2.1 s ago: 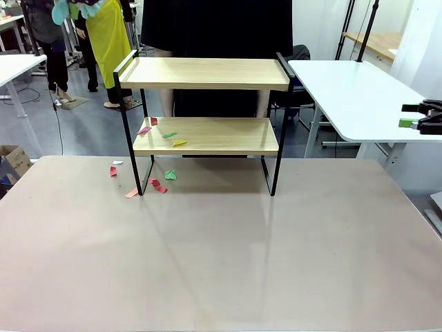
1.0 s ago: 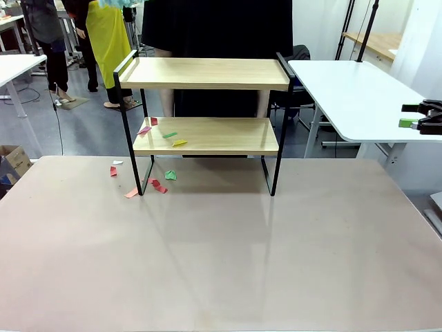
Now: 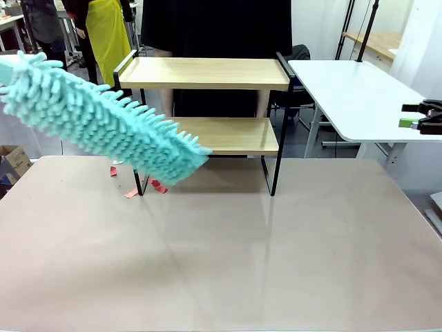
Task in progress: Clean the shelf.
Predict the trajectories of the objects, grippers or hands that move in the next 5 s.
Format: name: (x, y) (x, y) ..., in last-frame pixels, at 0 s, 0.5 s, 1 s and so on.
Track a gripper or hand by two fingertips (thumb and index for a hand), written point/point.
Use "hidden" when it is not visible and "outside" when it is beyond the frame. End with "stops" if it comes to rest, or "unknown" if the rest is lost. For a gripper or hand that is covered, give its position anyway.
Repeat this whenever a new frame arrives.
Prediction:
turquoise microfiber duster: (88, 113) (70, 140) (52, 168) (38, 190) (41, 189) (55, 186) (148, 190) (200, 186) (225, 170) (233, 172) (233, 172)
robot's left gripper: outside outside outside outside outside outside (44, 171)/(49, 166) (100, 192)/(102, 187) (129, 189)/(131, 185) stops
robot's right gripper: (398, 119)/(395, 130) (398, 119)/(395, 130) (398, 119)/(395, 130) (398, 119)/(395, 130) (398, 119)/(395, 130) (397, 98)/(394, 111) (371, 59)/(375, 71) (338, 63)/(349, 73) (329, 68)/(341, 77) (330, 68)/(342, 78) (312, 94)/(321, 109)

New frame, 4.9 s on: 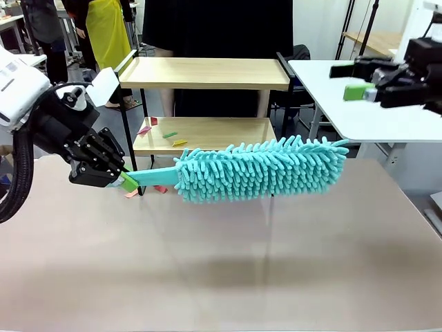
robot's left gripper: (130, 192)/(132, 187) (130, 192)/(131, 187) (130, 192)/(131, 187) (130, 192)/(131, 187) (130, 192)/(131, 187) (129, 191)/(131, 187) (128, 191)/(130, 187) (126, 194)/(130, 184) (114, 187)/(127, 164) (41, 134)/(67, 116) outside
robot's right gripper: (317, 85)/(327, 100) (301, 122)/(310, 138) (299, 139)/(311, 155) (291, 150)/(304, 166) (282, 162)/(296, 175) (278, 165)/(281, 168) (276, 168)/(279, 172) stops

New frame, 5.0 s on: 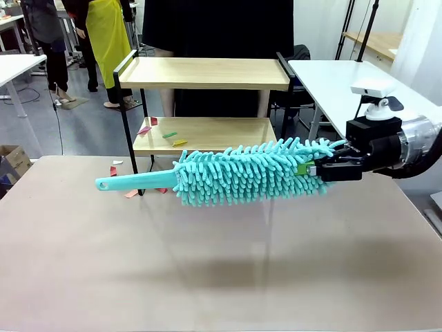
turquoise microfiber duster: (228, 174) (223, 141) (330, 47) (410, 5) (413, 26) (392, 84) (379, 103) stops
human hand on the right: outside outside outside outside outside outside outside outside outside (361, 64)/(338, 96) (358, 73)/(336, 95)
robot's right gripper: (277, 170)/(280, 173) (279, 151)/(282, 153) (346, 14)/(348, 15) (437, 14)/(433, 12) (437, 50)/(432, 49) (405, 101)/(401, 100) (390, 115)/(386, 114) (395, 115)/(391, 114) stops

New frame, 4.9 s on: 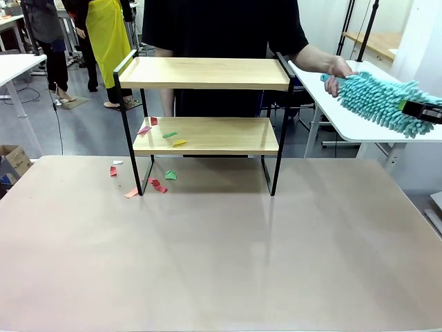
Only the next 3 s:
turquoise microfiber duster: (381, 102) (381, 102) (384, 100) (387, 98) (391, 95) (333, 114) (275, 133)
human hand on the right: (358, 73)/(336, 95) (358, 73)/(336, 95) (359, 71)/(337, 95) (364, 70)/(342, 94) (366, 68)/(345, 92) (321, 95)/(308, 108) (276, 122)/(272, 123)
robot's right gripper: (395, 114)/(391, 113) (401, 116)/(390, 113) (433, 91)/(413, 80) outside outside outside outside

